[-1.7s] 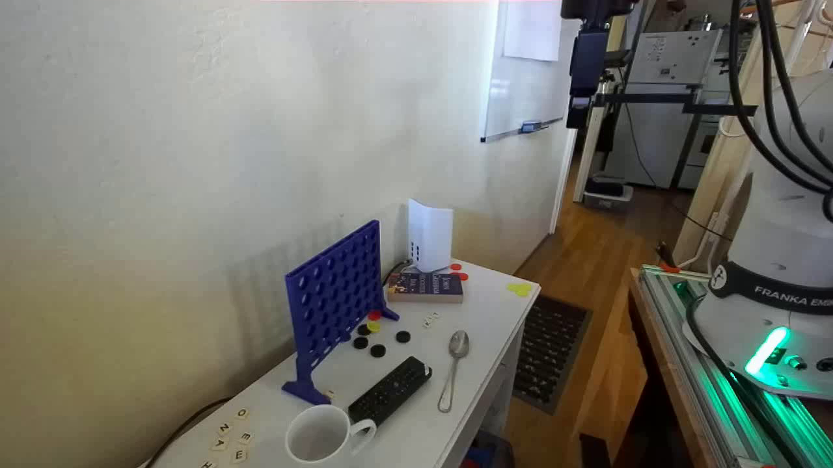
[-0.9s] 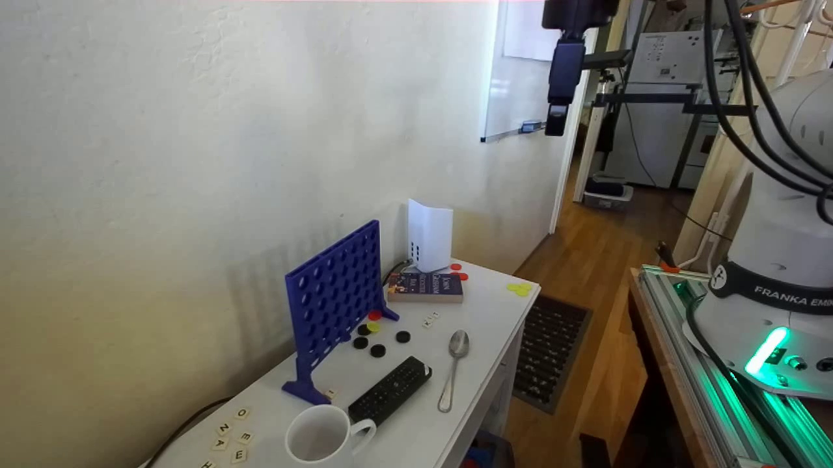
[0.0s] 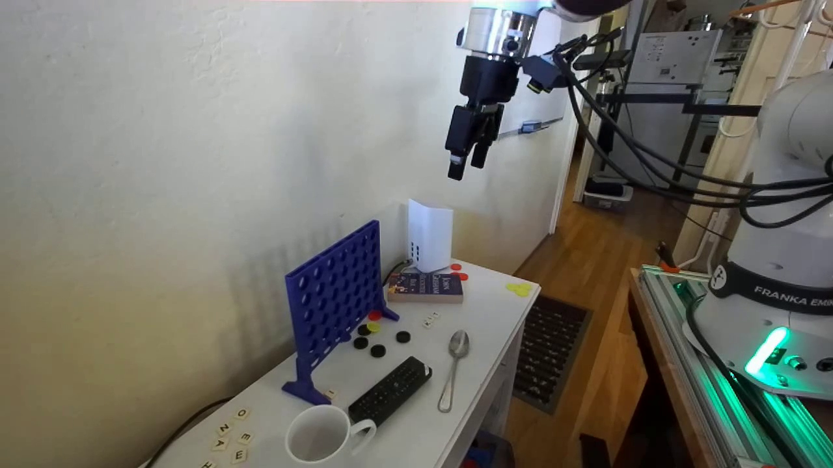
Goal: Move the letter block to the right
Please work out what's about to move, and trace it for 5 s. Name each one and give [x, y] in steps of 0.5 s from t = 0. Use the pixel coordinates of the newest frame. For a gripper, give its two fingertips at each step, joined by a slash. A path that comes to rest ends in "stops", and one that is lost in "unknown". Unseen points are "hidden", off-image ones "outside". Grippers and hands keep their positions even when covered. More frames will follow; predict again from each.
gripper: [476, 166]/[455, 177] [461, 174]/[438, 183] [468, 185]/[444, 196] [454, 188]/[434, 202] [414, 185]/[402, 204] [351, 199]/[343, 227] [310, 215]/[299, 248] [295, 225]/[283, 259] [250, 305]/[241, 353] [236, 350]/[232, 406] [246, 365]/[244, 422]

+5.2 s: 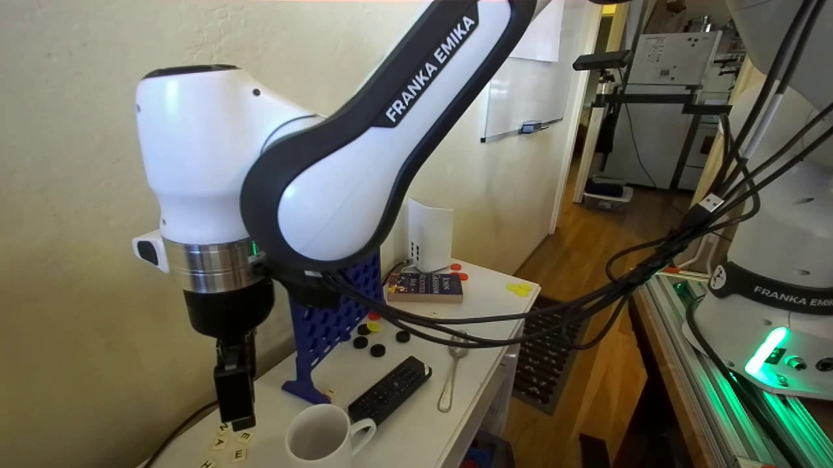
gripper: [247, 364]/[244, 421] [230, 381]/[233, 440] [225, 399]/[241, 453] [222, 412]/[244, 462] [223, 416]/[243, 465] [230, 430]/outside [233, 437]/outside [232, 436]/[246, 466] [233, 440]/[244, 466] [232, 449]/outside [232, 453]/outside

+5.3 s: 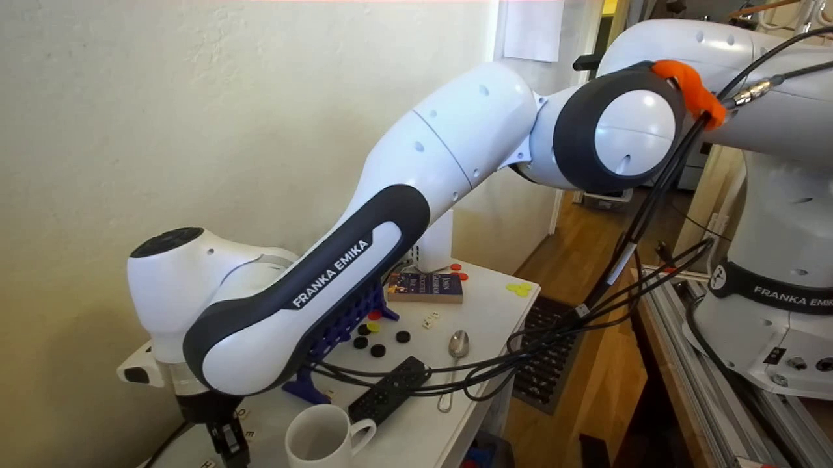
gripper: [232, 451]/outside [233, 449]/outside [233, 449]/[241, 467] [234, 452]/[238, 461] [158, 390]/[160, 401] [93, 333]/[92, 345] [188, 283]/[188, 295] [277, 254]/[281, 266] [268, 260]/[273, 271] [327, 272]/[333, 279] [415, 270]/[424, 274]

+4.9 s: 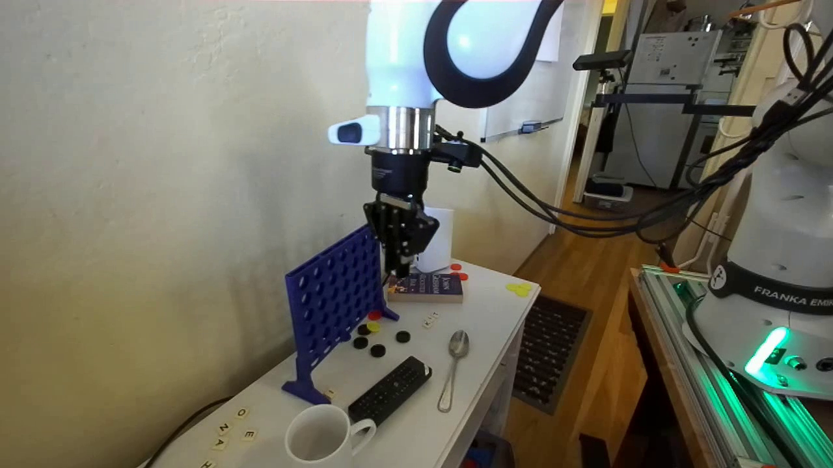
cream letter tile: [394, 274] [460, 269] [470, 270] [466, 281] [461, 292] [456, 299] [450, 302] [444, 306] [441, 307] stops
gripper: [391, 271]/[399, 275] [460, 264]/[468, 269] [467, 266]/[475, 271] [464, 278]/[472, 283] [454, 294]/[461, 298] [454, 295]/[462, 299] [451, 297]/[457, 301] [442, 304]/[448, 307] [439, 304]/[446, 308] stops

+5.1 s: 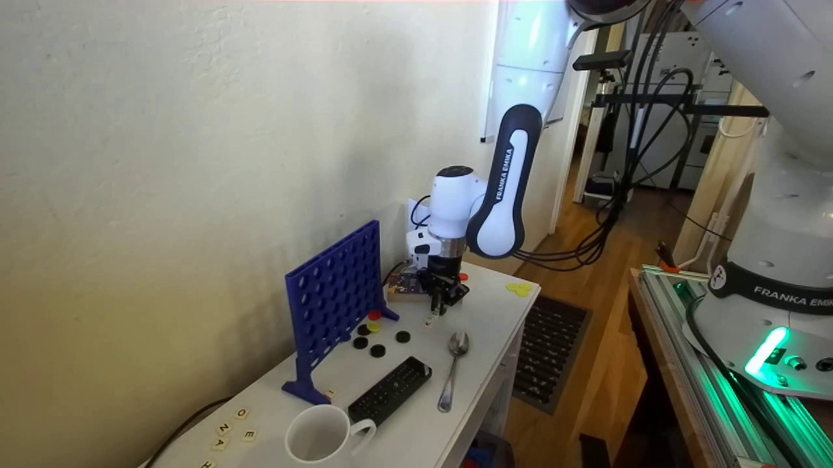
gripper: [435, 310]/[442, 313] [433, 309]/[443, 313] [424, 303]/[450, 315] [423, 303]/[453, 317] [427, 305]/[457, 319] [424, 305]/[455, 318] [422, 303]/[453, 315] [424, 306]/[455, 317] [432, 311]/[462, 322] [435, 312]/[464, 324] [431, 302]/[458, 316]

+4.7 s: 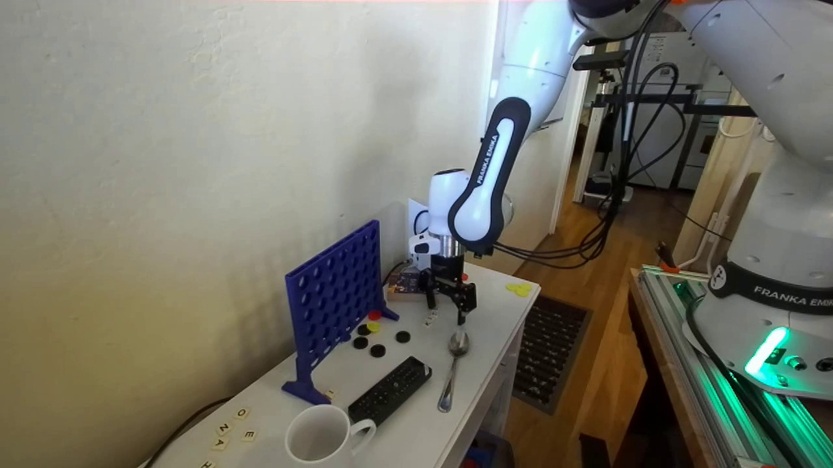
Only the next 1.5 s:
gripper: [432, 311]/[460, 323] [434, 292]/[461, 306] [430, 254]/[448, 270] [432, 198]/[435, 212]

